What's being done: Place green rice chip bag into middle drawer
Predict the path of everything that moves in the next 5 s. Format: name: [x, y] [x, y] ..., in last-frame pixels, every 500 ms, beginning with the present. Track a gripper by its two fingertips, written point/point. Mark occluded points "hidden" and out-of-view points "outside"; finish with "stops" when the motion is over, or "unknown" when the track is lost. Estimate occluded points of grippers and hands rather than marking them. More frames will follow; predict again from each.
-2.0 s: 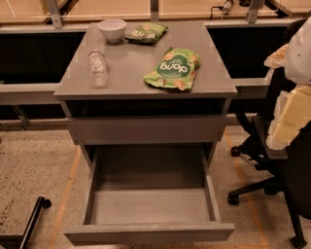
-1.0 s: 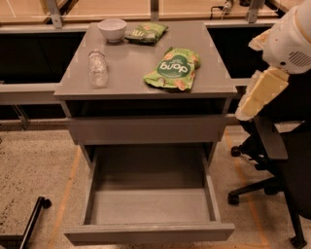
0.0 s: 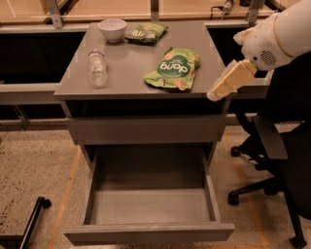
green dang rice chip bag: [173, 70] [173, 70] [173, 70] [173, 70] [173, 70] [174, 69] [175, 67] [176, 66] [177, 64] stops
robot gripper: [211, 96]/[235, 38] [202, 86]/[226, 38] [188, 82]/[215, 41] [173, 80]/[202, 45] [164, 80]/[190, 47] [159, 80]/[183, 50] [158, 82]/[182, 53] [159, 81]/[181, 55] [162, 77]/[176, 61] [164, 73]/[173, 65] [164, 73]/[173, 65]

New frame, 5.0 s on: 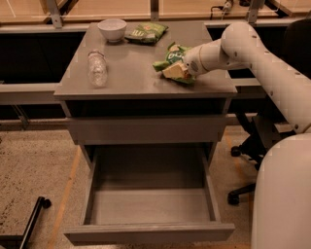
green dang rice chip bag: [177, 63] [177, 63] [177, 63] [177, 64] [176, 66] [178, 68] [178, 70] [180, 71] [182, 72] [192, 80] [203, 94]
robot gripper: [164, 73]/[173, 65] [164, 73]/[173, 65] [164, 73]/[173, 65] [163, 75]/[174, 63] [161, 78]/[179, 58] [160, 82]/[182, 58] [162, 81]/[179, 65] [166, 81]/[178, 68] [170, 80]/[177, 72] [181, 89]/[188, 79] [191, 105]/[199, 93]

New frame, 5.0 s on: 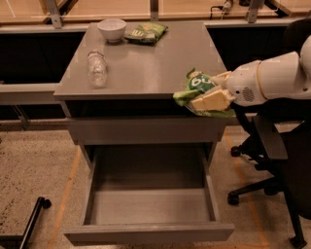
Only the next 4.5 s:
green dang rice chip bag: [203, 94] [198, 105] [190, 122] [187, 149] [185, 176] [183, 174] [178, 173] [175, 182] [173, 189] [167, 198]
robot gripper: [191, 105]/[199, 93] [188, 115]/[195, 103] [184, 131]/[190, 119] [181, 156]/[187, 145] [179, 180]/[185, 171] [177, 178]/[182, 169] [173, 178]/[178, 169] [169, 185]/[174, 175] [167, 192]/[172, 182] [168, 197]/[177, 177]

